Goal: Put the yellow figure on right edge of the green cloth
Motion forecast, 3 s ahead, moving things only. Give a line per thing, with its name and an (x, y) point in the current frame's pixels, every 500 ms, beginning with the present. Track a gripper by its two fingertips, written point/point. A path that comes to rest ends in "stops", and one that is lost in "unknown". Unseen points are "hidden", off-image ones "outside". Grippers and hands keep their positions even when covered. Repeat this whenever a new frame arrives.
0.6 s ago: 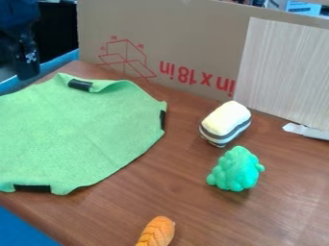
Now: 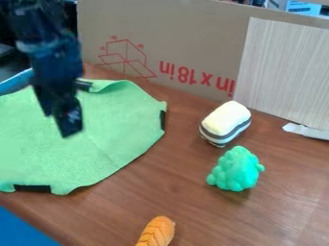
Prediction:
yellow-orange toy figure: (153, 239) (151, 239) (148, 239) (145, 239) (142, 209) (138, 171) (134, 133)
black robot gripper: (48, 115)/(72, 135) (75, 153)/(98, 170) (102, 190)/(125, 204) (128, 228)/(152, 239) (132, 205)/(154, 214) (130, 168)/(150, 176) (127, 131)/(146, 137)

